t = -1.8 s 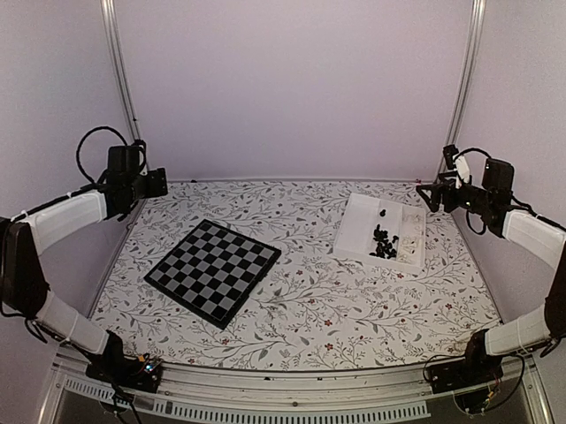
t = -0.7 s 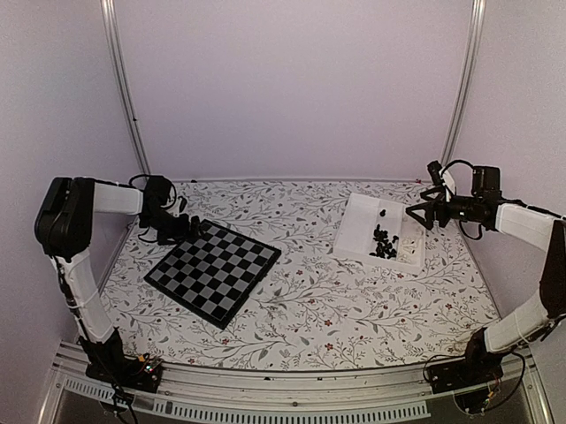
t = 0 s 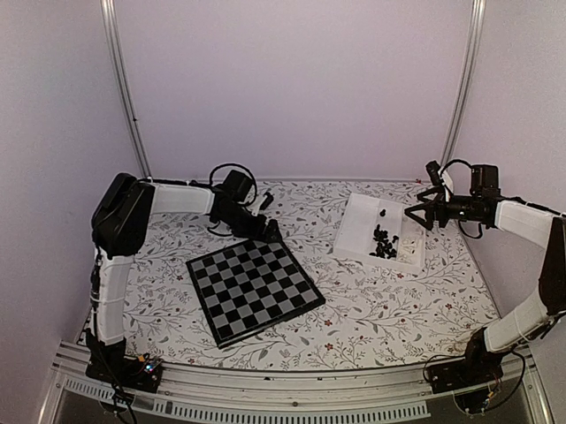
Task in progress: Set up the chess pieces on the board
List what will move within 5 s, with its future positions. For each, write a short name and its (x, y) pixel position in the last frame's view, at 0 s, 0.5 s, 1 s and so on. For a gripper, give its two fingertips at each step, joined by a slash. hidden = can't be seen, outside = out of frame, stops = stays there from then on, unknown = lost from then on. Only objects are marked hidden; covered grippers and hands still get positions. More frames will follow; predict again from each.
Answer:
black and grey chessboard: (253, 285) (258, 296) stops
white tray of chess pieces: (381, 232) (381, 232) (381, 232) (381, 233) (381, 233) (381, 237) (385, 255) (391, 269) stops
black chess piece: (378, 228) (378, 228) (378, 228) hidden hidden hidden hidden hidden hidden (385, 267) (385, 267)
black chess piece: (382, 232) (382, 232) (382, 232) hidden hidden hidden hidden hidden hidden (391, 270) (391, 270)
black chess pawn: (383, 236) (383, 236) (383, 236) hidden hidden hidden hidden hidden hidden (393, 274) (393, 274)
tall black chess piece: (380, 239) (380, 239) (380, 239) hidden hidden hidden hidden (392, 281) stops
robot's left gripper: (258, 236)/(280, 240) (282, 249)/(302, 256) (252, 194)/(278, 207) (240, 198)/(266, 212) (242, 199)/(268, 212) (243, 199)/(268, 212) (244, 199)/(269, 213) (245, 201)/(270, 215) (239, 198)/(266, 212) stops
robot's right gripper: (407, 211)/(419, 197) (404, 214)/(415, 200) (381, 227)/(386, 214) (379, 258)/(384, 247) (375, 261)/(378, 250) (376, 271)/(378, 263) (391, 297)/(392, 291) (397, 301)/(397, 292) (388, 249)/(389, 246) (388, 261)/(390, 257) (386, 266)/(388, 262)

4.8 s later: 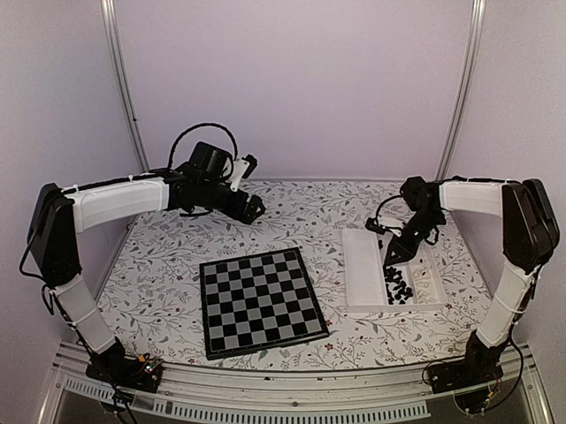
black chess piece: (385, 267) (385, 267) (386, 267) (360, 269) (322, 287) (295, 317) (287, 327) (287, 328) stops
robot's left gripper: (237, 198)/(264, 211) (237, 198)/(264, 211) (239, 198)/(265, 211) (239, 198)/(266, 211) (240, 198)/(266, 211) (240, 198)/(266, 211) (240, 199)/(266, 213) (240, 200)/(266, 213) (240, 199)/(266, 213) (241, 200)/(267, 213) (263, 204)/(280, 220)
robot's right gripper: (387, 264)/(389, 259) (385, 267)/(387, 264) (388, 263)/(389, 262) (377, 253)/(377, 251) (317, 291)/(316, 289) (296, 325)/(296, 324) (287, 325)/(286, 324) (288, 326)/(288, 325) (288, 329)/(287, 325) (291, 329)/(288, 315) (361, 256)/(363, 244)

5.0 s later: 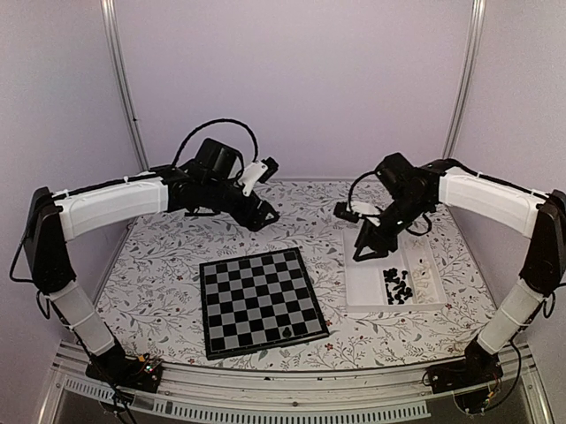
black chess piece: (391, 270) (391, 270) (391, 270) (389, 270) (388, 264) (386, 263) (386, 270) (382, 264) (363, 267) (328, 302) (302, 327)
robot's left gripper: (259, 203)/(278, 219) (293, 223)/(306, 241) (289, 224)/(304, 242) (288, 226)/(303, 244) (286, 230)/(301, 248) (285, 232)/(300, 250) (284, 233)/(299, 251) (282, 233)/(297, 251) (253, 217)/(270, 231) (246, 214)/(264, 229) (244, 209)/(262, 224)
robot's right gripper: (354, 260)/(356, 249) (396, 261)/(401, 253) (392, 269)/(396, 263) (392, 271)/(393, 268) (392, 266)/(393, 265) (390, 267)/(394, 262) (386, 271)/(389, 266) (389, 265)/(391, 263) (351, 271)/(351, 268) (313, 317)/(312, 314) (307, 327)/(306, 324)

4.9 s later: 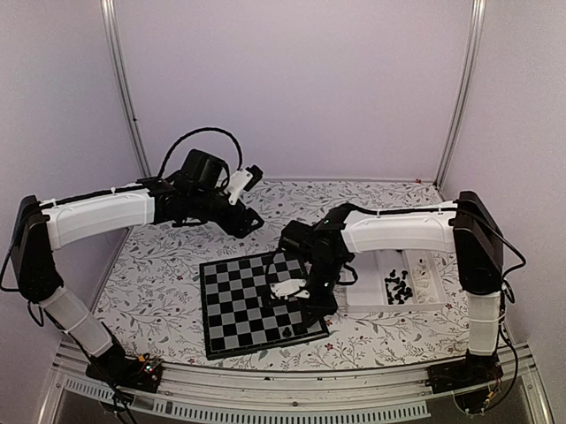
black chess pawn: (393, 274) (393, 274) (393, 274) (393, 274) (393, 274) (392, 273) (385, 269) (366, 258) (330, 291) (310, 311) (310, 313)
robot's right gripper: (306, 327)/(306, 324) (306, 328)/(305, 324) (307, 329)/(306, 323) (363, 263)/(364, 257) (394, 268)/(397, 263) (392, 275)/(394, 273) (392, 267)/(393, 266) (370, 255)/(371, 253) (321, 301)/(321, 299) (312, 316)/(312, 314) (311, 316)/(310, 314)

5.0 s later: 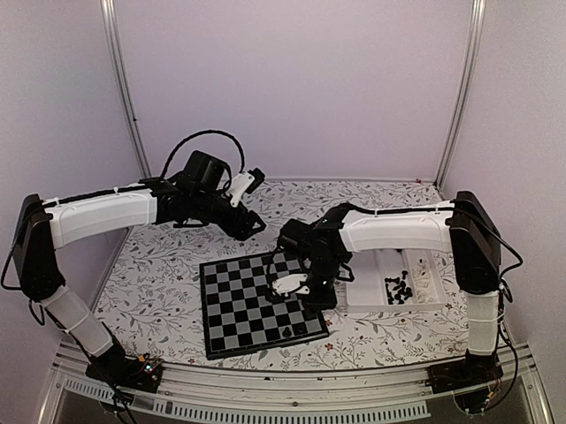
tall black chess piece: (392, 281) (392, 281) (392, 281) (392, 281) (392, 281) (392, 281) (392, 275) (385, 252) (369, 233) (368, 238) (346, 237)
robot's left gripper: (247, 213)/(264, 228) (246, 213)/(264, 228) (246, 215)/(264, 229) (248, 216)/(266, 231) (249, 218)/(266, 233) (249, 218)/(266, 233) (253, 217)/(270, 231) (296, 220)/(312, 228) (345, 225)/(358, 231) (357, 232)/(367, 237) (361, 237)/(366, 239)
robot's right gripper: (310, 316)/(310, 313) (310, 317)/(309, 309) (349, 258)/(351, 249) (398, 271)/(401, 265) (396, 278)/(399, 270) (396, 286)/(398, 280) (396, 284)/(398, 280) (392, 258)/(394, 255) (371, 243)/(372, 240) (369, 247)/(370, 244) (368, 248)/(369, 245)

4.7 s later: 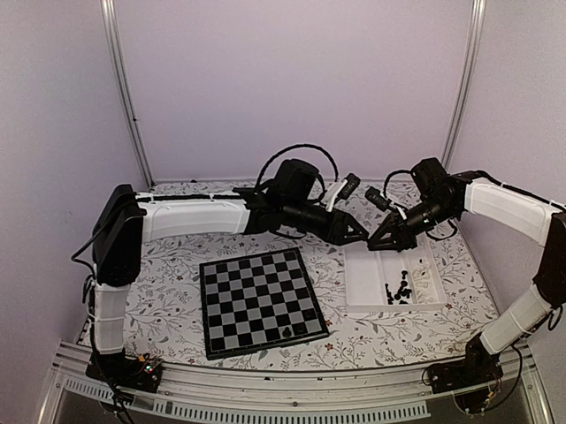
tall black chess piece: (367, 239) (335, 235) (303, 231) hidden hidden hidden (271, 332) stops
robot's left gripper: (359, 233)/(367, 237) (362, 238)/(365, 239) (311, 222)/(314, 224) (258, 299)/(260, 303) (257, 319)/(259, 323) (267, 325)/(269, 330) (270, 328)/(274, 334) (271, 317)/(281, 334) (294, 260)/(309, 279) (299, 254)/(314, 272) (294, 253)/(309, 271)
robot's right gripper: (369, 248)/(369, 244) (368, 249)/(369, 244) (381, 267)/(383, 257) (381, 268)/(386, 256) (383, 266)/(388, 253) (383, 266)/(388, 253) (383, 266)/(388, 253) (382, 266)/(387, 253) (398, 260)/(404, 250) (398, 292)/(401, 281) (397, 295)/(400, 288)

